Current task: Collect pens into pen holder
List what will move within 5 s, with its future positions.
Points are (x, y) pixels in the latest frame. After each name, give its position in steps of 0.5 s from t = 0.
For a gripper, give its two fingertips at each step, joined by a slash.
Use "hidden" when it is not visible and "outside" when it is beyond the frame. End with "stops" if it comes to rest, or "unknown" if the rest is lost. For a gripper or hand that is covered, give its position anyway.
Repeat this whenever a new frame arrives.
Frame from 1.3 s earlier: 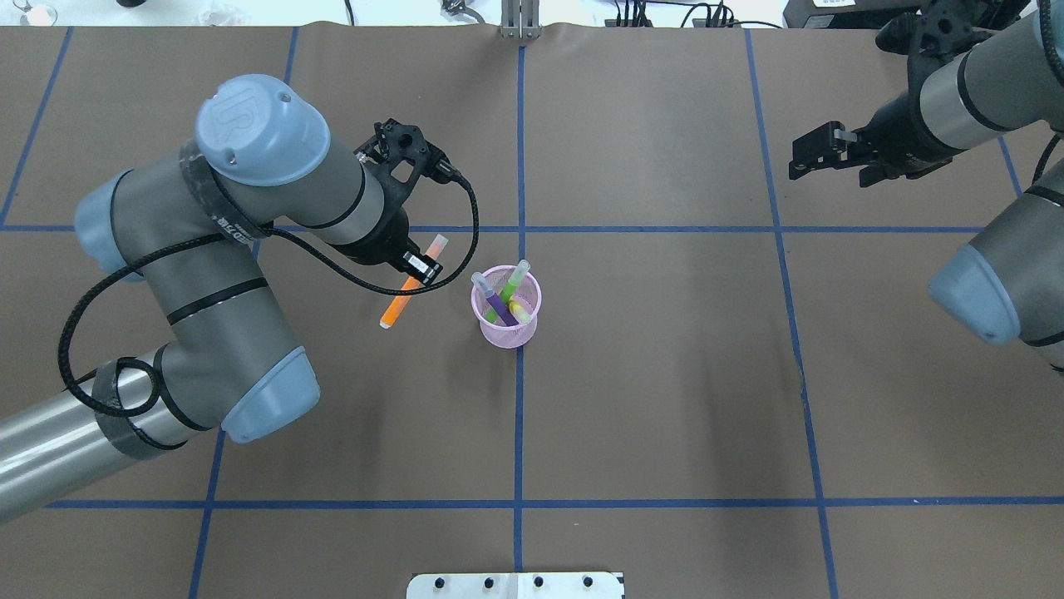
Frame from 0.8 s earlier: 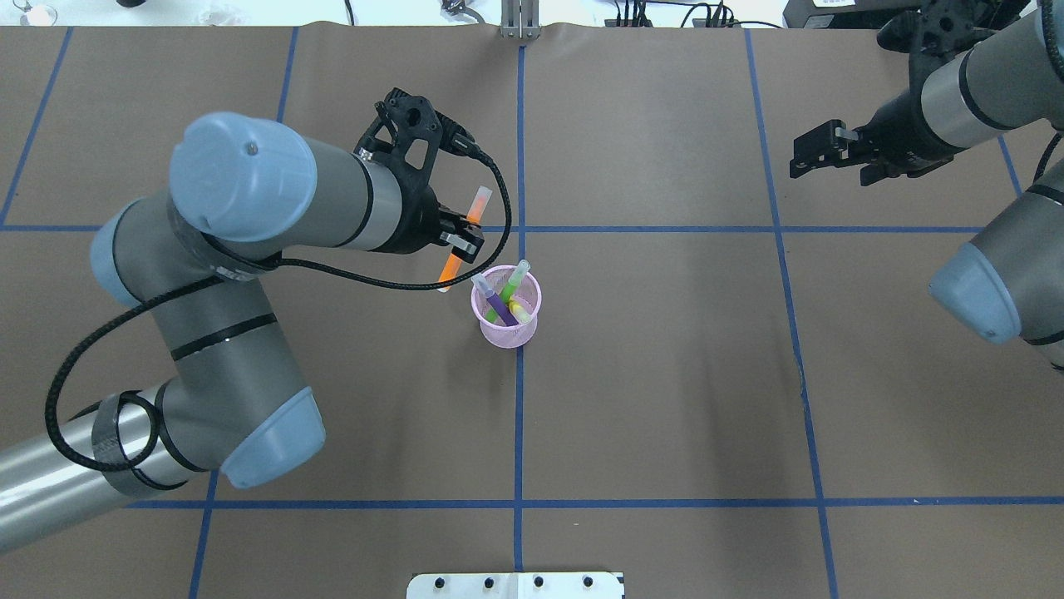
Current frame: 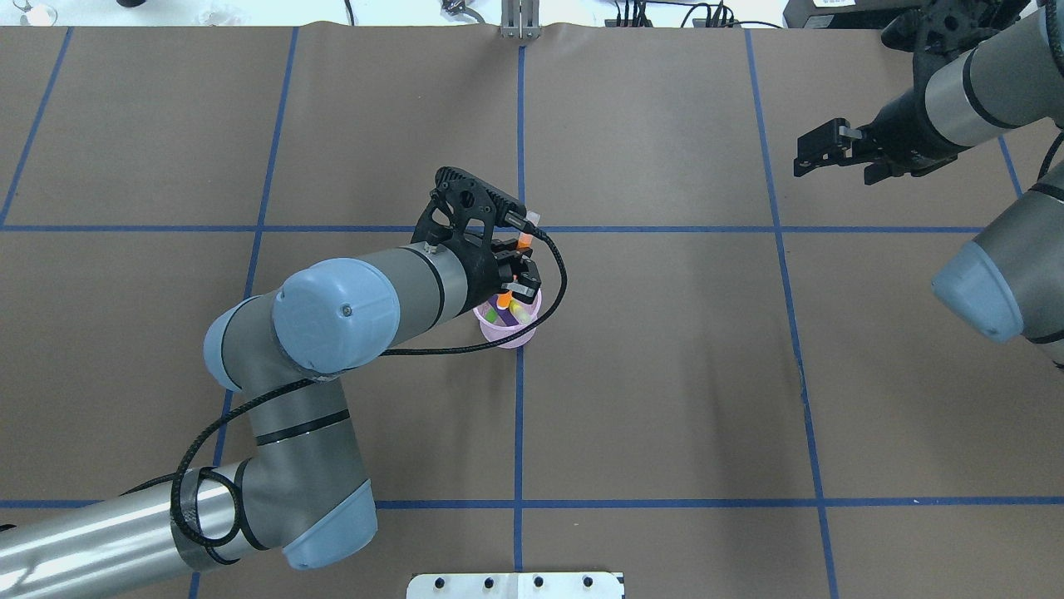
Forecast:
orange highlighter pen: (519, 261) (515, 272) (497, 296) stops
robot's left gripper: (516, 247)/(526, 253) (516, 254)/(526, 260) (508, 251)/(533, 266) (427, 223)/(486, 256) (260, 220)/(318, 246) (79, 221)/(145, 240) outside outside outside outside outside
robot's right gripper: (797, 171)/(862, 178) (797, 171)/(862, 178) (798, 171)/(862, 178) (807, 166)/(873, 174) (869, 165)/(934, 168) (985, 170)/(1048, 166) outside outside outside outside outside

